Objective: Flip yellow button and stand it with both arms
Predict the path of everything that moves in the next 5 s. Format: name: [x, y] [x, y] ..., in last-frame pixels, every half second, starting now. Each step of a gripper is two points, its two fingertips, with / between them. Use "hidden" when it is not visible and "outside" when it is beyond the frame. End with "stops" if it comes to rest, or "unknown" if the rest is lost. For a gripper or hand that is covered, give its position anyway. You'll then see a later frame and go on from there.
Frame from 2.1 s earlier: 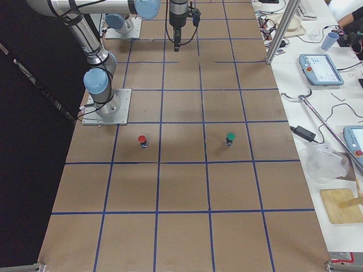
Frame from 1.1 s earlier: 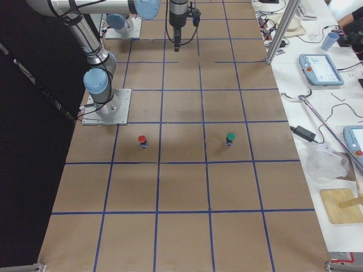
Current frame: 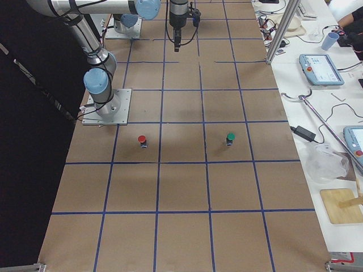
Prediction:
robot's left gripper: outside outside outside outside outside outside/[181, 1] outside/[182, 2] outside/[183, 0] outside [179, 5]/[177, 4] [181, 4]/[180, 1]
robot's right gripper: [176, 39]/[177, 51] [176, 39]/[177, 51] [176, 39]/[177, 51] [176, 39]/[177, 51] [176, 40]/[176, 51] [176, 40]/[177, 52] [176, 40]/[177, 51] [176, 36]/[176, 48] [174, 39]/[173, 51] [177, 37]/[170, 50] [188, 31]/[175, 42]

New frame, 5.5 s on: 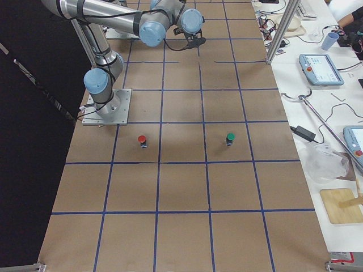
robot's right gripper: [197, 24]/[181, 30] [200, 18]/[182, 20] [197, 7]/[178, 8] outside outside outside outside outside outside outside outside

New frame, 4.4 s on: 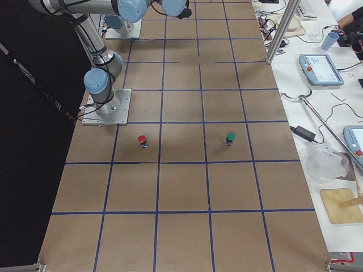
yellow push button: hidden hidden hidden hidden hidden hidden hidden [182, 78] [185, 99] [187, 120] [188, 129]
robot's left gripper: outside outside outside outside outside outside [196, 3]/outside outside/[198, 0] outside outside outside
robot's right gripper: outside outside outside outside outside [196, 15]/[188, 18] [184, 47]/[179, 52] [183, 77]/[182, 83] [184, 103]/[185, 110] [185, 115]/[186, 122] [188, 127]/[189, 134]

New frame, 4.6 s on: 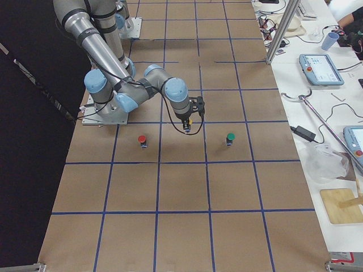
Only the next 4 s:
yellow push button: [188, 126] [188, 130] [188, 135] [188, 137] stops
robot's right gripper: [186, 120]/[187, 127] [188, 128]/[188, 136] [188, 132]/[188, 139] [188, 132]/[188, 139] [187, 130]/[187, 141] [186, 128]/[186, 144] [188, 102]/[187, 117] [185, 58]/[184, 71] [176, 41]/[175, 53]

